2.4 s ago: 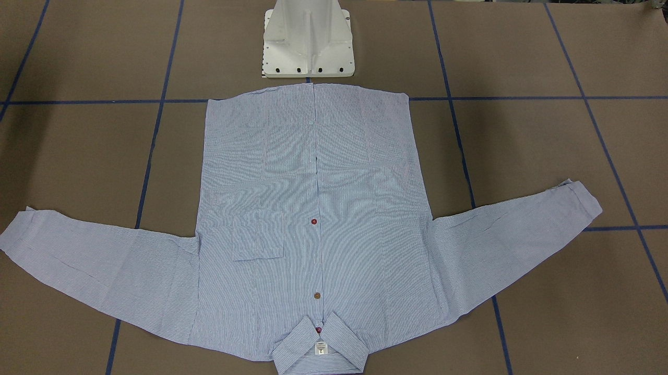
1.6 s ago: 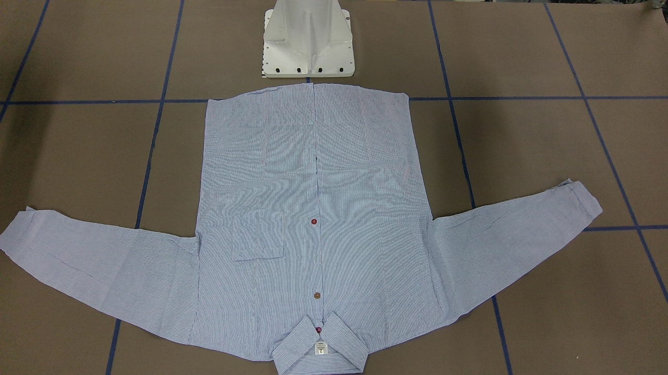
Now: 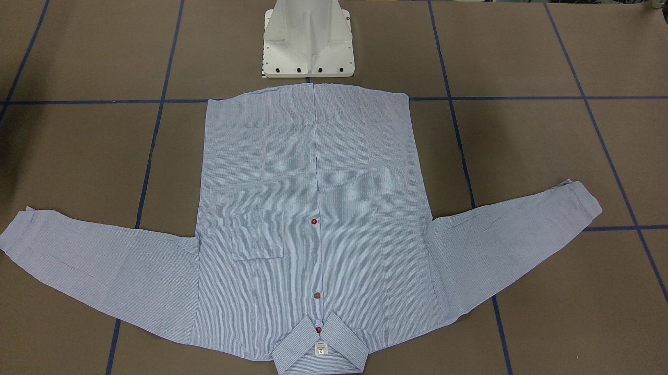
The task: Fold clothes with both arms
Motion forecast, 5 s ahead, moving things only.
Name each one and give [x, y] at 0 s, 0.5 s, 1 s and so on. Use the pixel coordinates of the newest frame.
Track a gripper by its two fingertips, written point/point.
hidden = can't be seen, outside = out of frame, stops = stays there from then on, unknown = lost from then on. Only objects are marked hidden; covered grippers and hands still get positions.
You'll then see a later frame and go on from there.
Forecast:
robot's right gripper: outside [7, 211]/outside [25, 208]/[1, 206] [39, 208]/[17, 207] [31, 210]/[12, 208] [30, 210]/[13, 208] [32, 210]/[17, 208] stops

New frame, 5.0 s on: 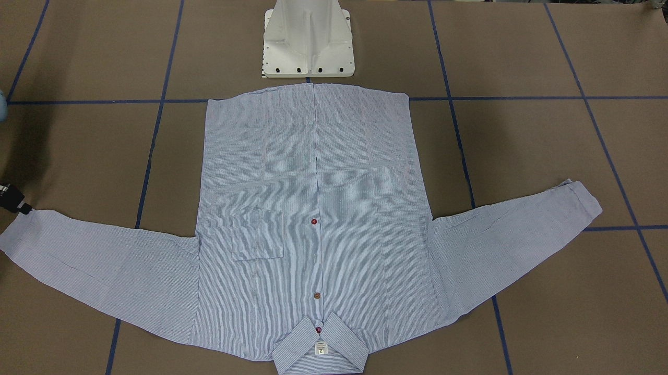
light blue striped shirt: [312, 233] [312, 233] [312, 233] [312, 233] [312, 233] [312, 233] [312, 233] [312, 233] [319, 233] [326, 232] [335, 231]
robot's right gripper: [29, 212]/[18, 210] [20, 213]/[19, 213] [15, 214]/[15, 214] [10, 215]/[10, 215] [14, 219]/[4, 217] [29, 218]/[16, 216] [29, 217]/[22, 216] [18, 216]/[17, 216] [9, 211]/[9, 211] [82, 221]/[82, 221] [217, 227]/[216, 227]

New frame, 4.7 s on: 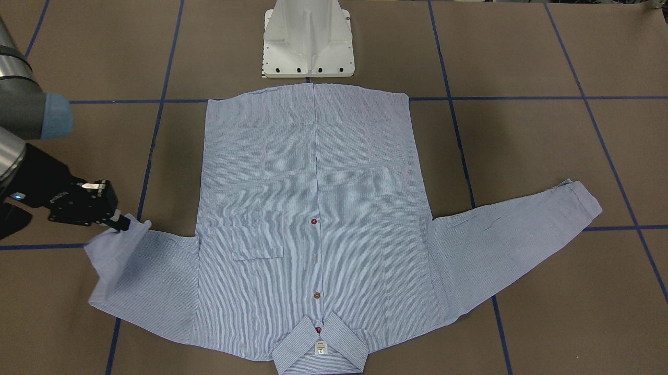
light blue striped shirt: [329, 232] [338, 230] [341, 230] stops
robot's right gripper: [126, 227]/[126, 227] [254, 222]/[253, 222] [306, 217]/[306, 217] [335, 221]/[334, 221] [343, 227]/[342, 227] [361, 233]/[361, 233] [370, 230]/[369, 230] [377, 227]/[376, 228] [390, 219]/[370, 227] [402, 210]/[367, 224] [362, 203]/[324, 217]

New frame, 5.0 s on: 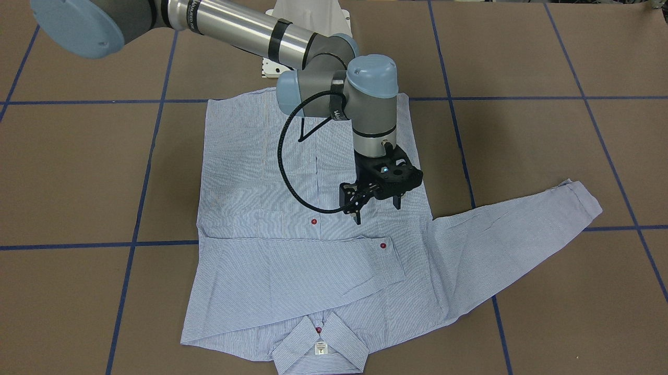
robot's left gripper: outside outside/[645, 171] [635, 178]/[609, 185] [619, 186]/[593, 194] [611, 195]/[589, 202] [606, 197]/[586, 204] [596, 197]/[580, 202] [595, 197]/[580, 201] [595, 196]/[583, 200] stops
robot's right gripper: [367, 204]/[329, 217] [284, 181]/[241, 191] [198, 144]/[148, 151] [141, 138]/[88, 146] [136, 138]/[83, 147] [136, 138]/[83, 147] [141, 141]/[89, 152] [145, 142]/[93, 154] [150, 141]/[98, 153] stops

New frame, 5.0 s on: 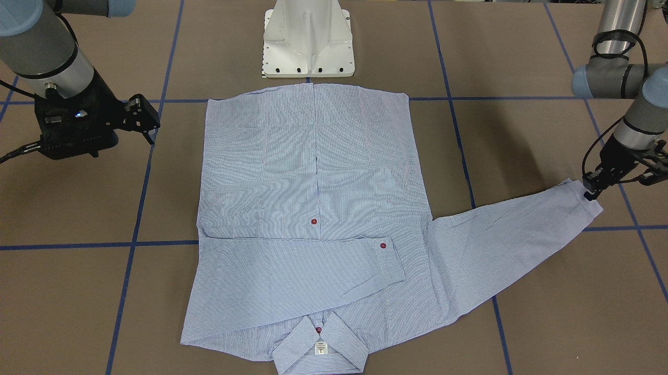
light blue striped shirt: [343, 229] [343, 229] [342, 228] [341, 228] [338, 228] [331, 228] [323, 227] [316, 227] stops
robot's left gripper: [591, 198]/[587, 200] [588, 199]/[587, 199] [580, 196]/[579, 196] [564, 189]/[563, 189] [511, 190]/[510, 190] [451, 204]/[451, 204] [392, 219]/[391, 220] [347, 231]/[346, 231] [319, 225]/[318, 225] [278, 223]/[277, 223] [247, 220]/[247, 220]
robot's right gripper: [150, 141]/[99, 153] [150, 141]/[99, 153] [148, 142]/[97, 154] [136, 147]/[85, 157] [109, 154]/[56, 163] [89, 159]/[37, 168] stops

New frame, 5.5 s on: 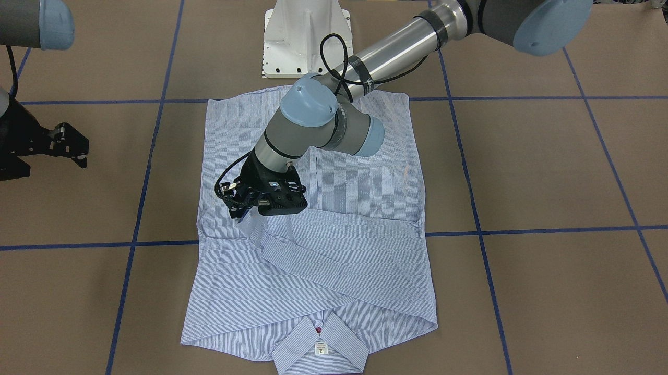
light blue striped shirt: [313, 227] [313, 227] [313, 227] [313, 227] [313, 227] [313, 227] [313, 227] [323, 232] [331, 237] stops
robot's left gripper: [235, 216]/[233, 216] [242, 214]/[218, 214] [295, 231]/[258, 235] [362, 262]/[326, 273] [420, 296]/[384, 312] [448, 314]/[415, 330] [441, 309]/[413, 321] [436, 321]/[433, 322] [468, 328]/[468, 329] [480, 323]/[457, 331] [485, 269]/[448, 273]
robot's right gripper: [83, 164]/[31, 172] [80, 166]/[28, 173] [81, 165]/[29, 173] [86, 166]/[34, 176] [89, 166]/[38, 176] [90, 166]/[38, 176] [90, 166]/[38, 176] [90, 165]/[38, 176] [89, 166]/[38, 176] [90, 166]/[38, 177] [112, 164]/[67, 173]

